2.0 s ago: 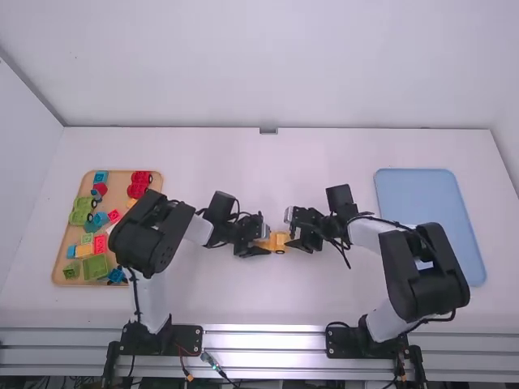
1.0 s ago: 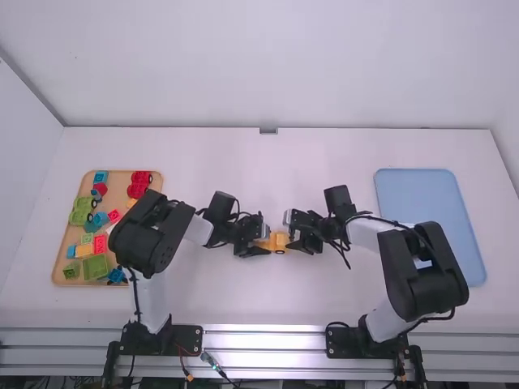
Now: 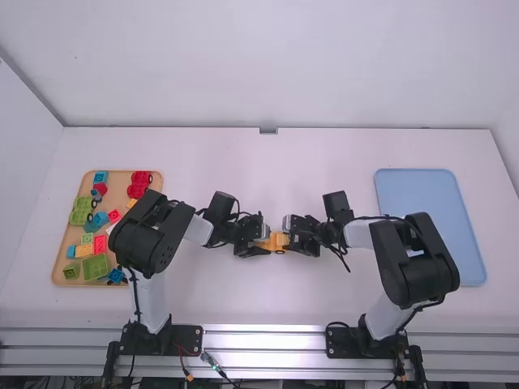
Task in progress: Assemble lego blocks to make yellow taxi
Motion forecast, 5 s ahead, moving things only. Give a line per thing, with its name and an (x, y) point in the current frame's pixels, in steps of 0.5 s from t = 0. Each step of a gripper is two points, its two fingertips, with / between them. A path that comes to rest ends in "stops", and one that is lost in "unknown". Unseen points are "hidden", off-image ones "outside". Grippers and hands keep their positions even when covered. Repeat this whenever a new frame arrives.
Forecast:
robot's right gripper: (283, 247)/(284, 234) (285, 245)/(285, 236) (284, 245)/(285, 236) (282, 243)/(283, 233) (278, 244)/(279, 235) (279, 243)/(279, 234) (281, 244)/(282, 234) (279, 245)/(281, 218) (277, 229)/(277, 229) (278, 238)/(278, 238) (279, 239)/(279, 239)

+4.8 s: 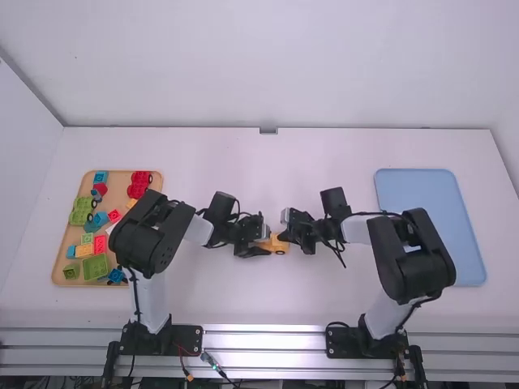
robot's left gripper: (270, 234)/(270, 253) (270, 234)/(270, 253) (270, 235)/(270, 253) (271, 234)/(270, 252) (270, 224)/(271, 251) (262, 215)/(266, 245) (181, 183)/(204, 205) (94, 220)/(122, 199) (77, 232)/(101, 205) (72, 250)/(88, 221) (76, 259)/(89, 228)
robot's right gripper: (279, 239)/(279, 239) (279, 239)/(279, 239) (276, 239)/(276, 239) (282, 231)/(282, 231) (298, 221)/(309, 193) (290, 213)/(303, 185) (286, 195)/(303, 168) (289, 183)/(308, 157) (293, 177)/(313, 151) stops

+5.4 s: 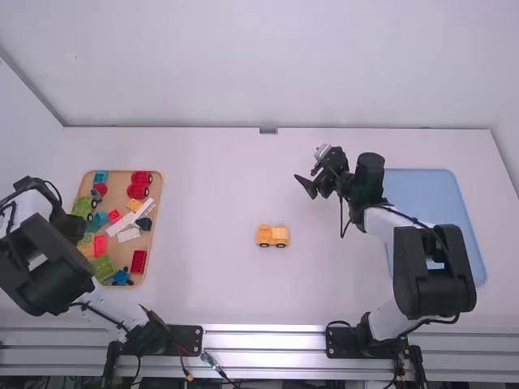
robot's left gripper: (70, 260)/(79, 240) (77, 260)/(87, 240) (79, 262)/(88, 243) (79, 262)/(87, 243) (81, 263)/(89, 245) (86, 264)/(93, 244) (88, 260)/(92, 247) (85, 257)/(88, 247) (85, 261)/(90, 245) (88, 256)/(91, 246) (86, 255)/(90, 246)

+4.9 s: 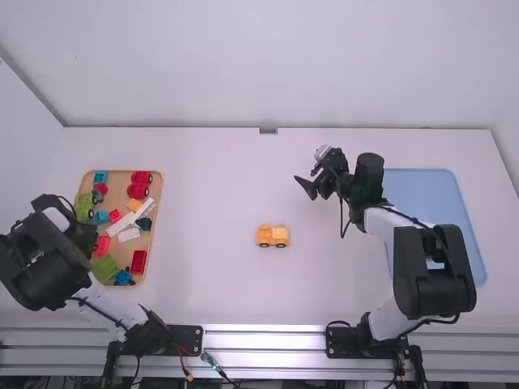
yellow flat roof block: hidden hidden (174, 162) (220, 165) (251, 172) (253, 170) (252, 166) (251, 165) (252, 166) (255, 165) (249, 174)
robot's left gripper: (88, 257)/(92, 248) (75, 215)/(79, 205) (168, 165)/(174, 164) (229, 168)/(233, 172) (256, 176)/(257, 182) (255, 171)/(257, 177) (255, 169)/(257, 175) (254, 166)/(257, 173) (250, 158)/(258, 176) (242, 181)/(255, 197) (194, 178)/(215, 183)
robot's right gripper: (295, 176)/(316, 151) (287, 176)/(302, 145) (270, 177)/(284, 151) (267, 170)/(273, 141) (254, 172)/(250, 155) (252, 173)/(248, 160) (251, 169)/(249, 161) (251, 168)/(249, 160) (251, 168)/(249, 162) (252, 157)/(252, 152) (242, 167)/(246, 163)

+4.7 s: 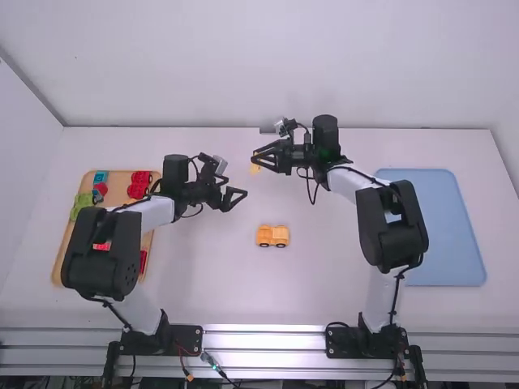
yellow flat roof block: (255, 165) (244, 180) (241, 222) (247, 228) (239, 235) stops
robot's left gripper: (230, 180)/(247, 194) (169, 178)/(188, 179) (137, 167)/(158, 170) (137, 167)/(157, 170) (136, 168)/(157, 170) (136, 169)/(157, 170) (152, 173)/(172, 181) (227, 189)/(235, 218) (245, 206)/(247, 237) (241, 214)/(243, 243) (240, 220)/(243, 249)
robot's right gripper: (252, 159)/(253, 155) (235, 177)/(239, 171) (232, 225)/(234, 217) (240, 231)/(241, 224) (231, 238)/(231, 231) (230, 246)/(231, 219) (224, 207)/(228, 179) (253, 191)/(267, 163) (282, 217)/(292, 187) (280, 236)/(286, 204) (277, 243)/(283, 212)

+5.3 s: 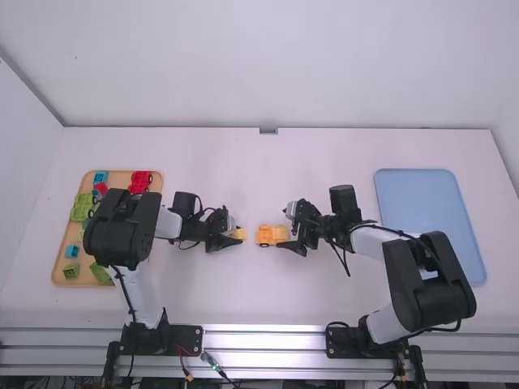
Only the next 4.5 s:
yellow flat roof block: (238, 234) (238, 235) (244, 230) (254, 230) (261, 232) stops
robot's left gripper: (241, 230)/(242, 242) (241, 233)/(242, 240) (243, 224)/(244, 232) (257, 229)/(257, 237) (261, 228)/(261, 236) (264, 233)/(264, 241) (265, 230)/(265, 238) (266, 225)/(266, 233) (264, 225)/(265, 233) (266, 212)/(266, 241)
robot's right gripper: (277, 243)/(283, 212) (278, 246)/(283, 216) (274, 246)/(279, 217) (272, 242)/(274, 220) (273, 243)/(274, 225) stops

